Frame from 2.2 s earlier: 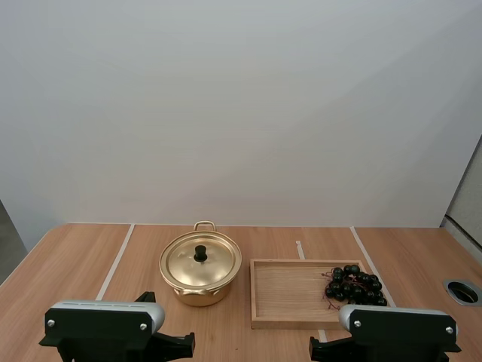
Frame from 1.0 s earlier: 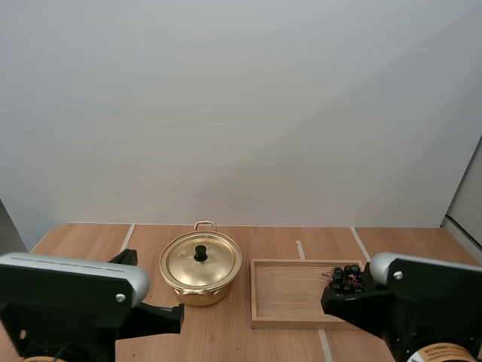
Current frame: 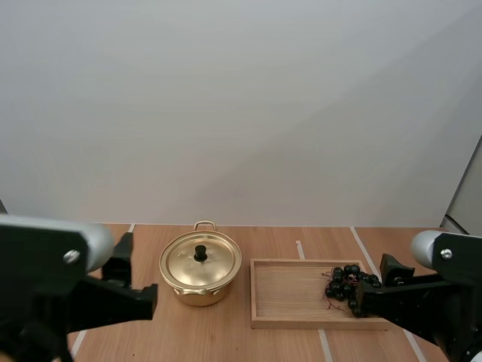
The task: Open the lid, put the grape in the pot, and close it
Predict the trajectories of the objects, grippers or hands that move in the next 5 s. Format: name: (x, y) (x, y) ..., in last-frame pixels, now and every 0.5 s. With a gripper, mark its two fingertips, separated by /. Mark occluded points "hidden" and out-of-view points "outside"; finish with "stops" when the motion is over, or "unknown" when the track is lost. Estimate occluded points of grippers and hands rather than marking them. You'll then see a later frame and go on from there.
gold pot lid with black knob: (200, 260) (200, 260) (200, 260) (201, 255) (197, 214) (182, 145) (161, 146) (160, 140) (158, 129) hidden hidden
bunch of dark grapes: (356, 290) (356, 290) (356, 290) (356, 290) (356, 290) (356, 290) (353, 289) (347, 282) (322, 273) (266, 266) (210, 259)
robot's left gripper: (55, 239)/(125, 246) (166, 227)/(197, 247) (194, 239)/(218, 257) (201, 248)/(213, 257) (201, 203)/(211, 210) (181, 121)/(196, 133) (155, 125)/(170, 137) (156, 125)/(172, 136) (145, 69)/(163, 82) outside outside
robot's right gripper: (384, 275)/(450, 288) (372, 279)/(430, 285) (367, 291)/(424, 295) (368, 291)/(424, 295) (375, 284)/(428, 280) (351, 291)/(391, 282) (352, 298)/(388, 288) (351, 290)/(369, 285) (359, 254)/(369, 252) (253, 217)/(260, 210) (207, 238)/(212, 231)

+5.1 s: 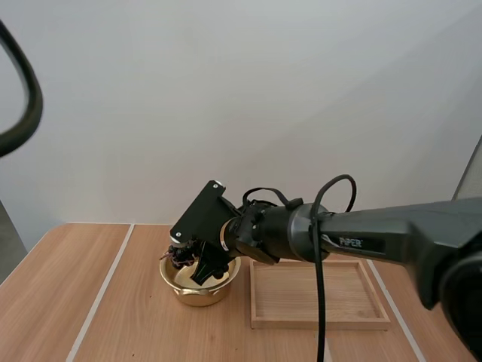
gold pot lid with black knob: hidden hidden (105, 14) (175, 111) (192, 222) (202, 253) (202, 255) (200, 259) stops
bunch of dark grapes: (199, 257) (201, 266) (202, 273) (202, 273) (202, 273) hidden hidden hidden hidden hidden hidden
robot's left gripper: outside outside outside (173, 92)/(188, 102) (195, 224)/(204, 233) (205, 242)/(213, 250) (204, 243)/(212, 251) (196, 227)/(219, 248) (183, 182)/(185, 184) (121, 190)/(122, 190) (112, 225)/(113, 226)
robot's right gripper: (209, 247)/(213, 240) (217, 263)/(239, 234) (280, 215)/(280, 214) (371, 232)/(371, 231) (376, 253)/(376, 253) (376, 254)/(376, 254) (373, 255)/(373, 255) (372, 256)/(372, 256) (372, 256)/(372, 256) (382, 232)/(382, 232) (384, 225)/(384, 225)

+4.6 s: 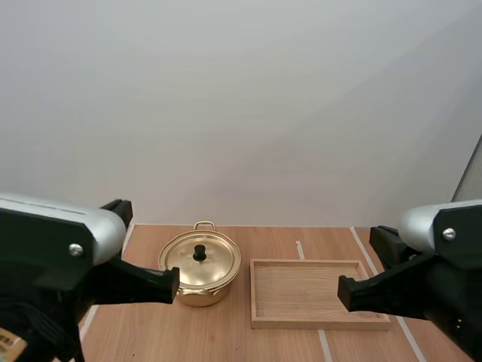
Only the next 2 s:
robot's left gripper: (121, 212)/(122, 212) (120, 229)/(121, 229) (146, 292)/(146, 293) (146, 305)/(147, 305) (146, 305)/(147, 305)
robot's right gripper: (376, 238)/(377, 238) (373, 230)/(374, 230) (346, 318)/(346, 318) (356, 320)/(356, 320) (355, 320)/(356, 320)

